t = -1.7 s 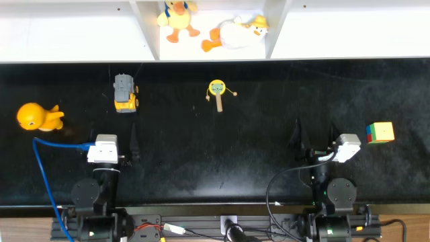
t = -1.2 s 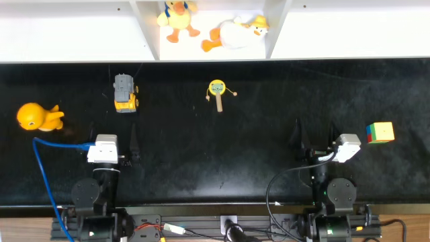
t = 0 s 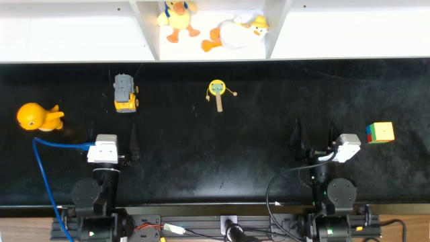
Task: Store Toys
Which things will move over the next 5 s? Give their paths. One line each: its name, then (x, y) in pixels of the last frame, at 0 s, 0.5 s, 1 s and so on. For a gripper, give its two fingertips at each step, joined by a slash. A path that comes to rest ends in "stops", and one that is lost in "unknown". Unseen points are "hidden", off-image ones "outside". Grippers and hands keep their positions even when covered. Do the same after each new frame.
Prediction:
robot's left gripper: (94, 123)/(131, 125) (94, 123)/(131, 125) (100, 122)/(137, 126) (45, 98)/(94, 95) outside/(24, 61) (0, 108)/(39, 90) outside/(33, 118) (10, 130)/(47, 120) (16, 126)/(50, 121) (25, 121)/(44, 118) (25, 117)/(34, 115)

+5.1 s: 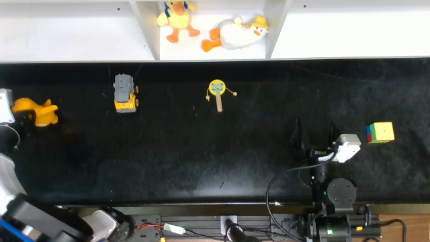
orange rubber duck toy: (34, 112) (30, 60) (29, 42) (38, 33) stops
robot's left gripper: (23, 116)/(32, 114) (19, 63)/(31, 63) (18, 47)/(27, 45) (31, 35)/(39, 34) (34, 38)/(41, 36) (27, 35)/(35, 33) (30, 36)/(37, 34) (17, 39)/(51, 31) (18, 47)/(53, 39) (41, 79)/(78, 70) (102, 98)/(135, 94)

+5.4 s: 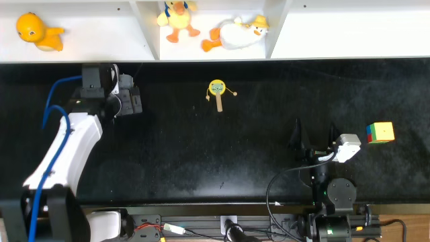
yellow and grey toy truck: (126, 93) (126, 93) (121, 88) (116, 83) (111, 55) (112, 39) (114, 36) stops
robot's left gripper: (103, 104)/(135, 98) (110, 105)/(136, 100) (115, 103)/(133, 100) (108, 99)/(127, 95) (98, 59)/(118, 55) (102, 47)/(122, 42) (104, 45)/(124, 41) (99, 52)/(130, 44) (83, 99)/(123, 91) (84, 168)/(122, 162) (83, 169)/(120, 163)

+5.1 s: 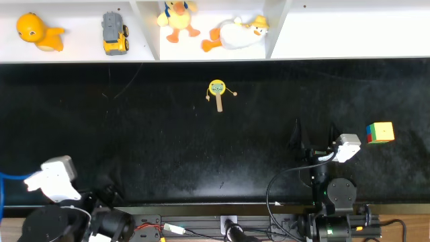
robot's left gripper: (79, 164)/(116, 156) (75, 122)/(112, 114) (91, 122)/(126, 120) (96, 125)/(130, 123) stops
robot's right gripper: (299, 119)/(332, 121) (299, 119)/(332, 121) (299, 119)/(332, 121) (299, 119)/(332, 121) (299, 119)/(332, 121) (299, 119)/(332, 121) (286, 124)/(317, 120) (282, 118)/(318, 108) (252, 99)/(288, 80) (206, 119)/(237, 105) (201, 117)/(232, 114)

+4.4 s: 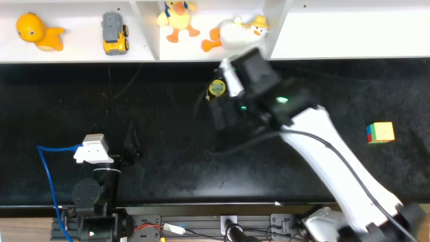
yellow rattle drum: (218, 93) hidden hidden hidden (218, 93) (219, 93) (219, 93) (231, 90) (249, 86) (270, 78) (298, 55)
robot's right gripper: (211, 116)/(242, 99) (202, 118)/(234, 114) (197, 113)/(227, 108) (210, 112)/(239, 104) (212, 113)/(237, 105) (219, 111)/(232, 106) (223, 110)/(229, 109) (223, 112)/(227, 110) (231, 121)/(236, 120) (291, 113)/(296, 113) (319, 81)/(324, 82)

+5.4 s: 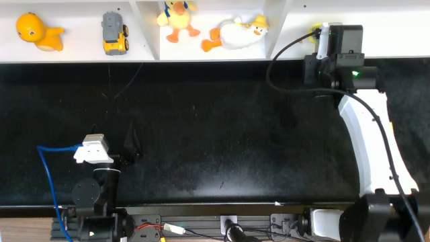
yellow rattle drum: (320, 37) (315, 35) (310, 33) (306, 32) stops
robot's right gripper: (314, 64)/(319, 63) (305, 53)/(310, 52) (301, 50)/(309, 49) (290, 54)/(322, 55) (331, 47)/(358, 71) (393, 110)/(392, 148) (383, 125)/(387, 157) (387, 122)/(393, 154) (377, 127)/(387, 156) (376, 124)/(384, 144) (377, 127)/(384, 142)

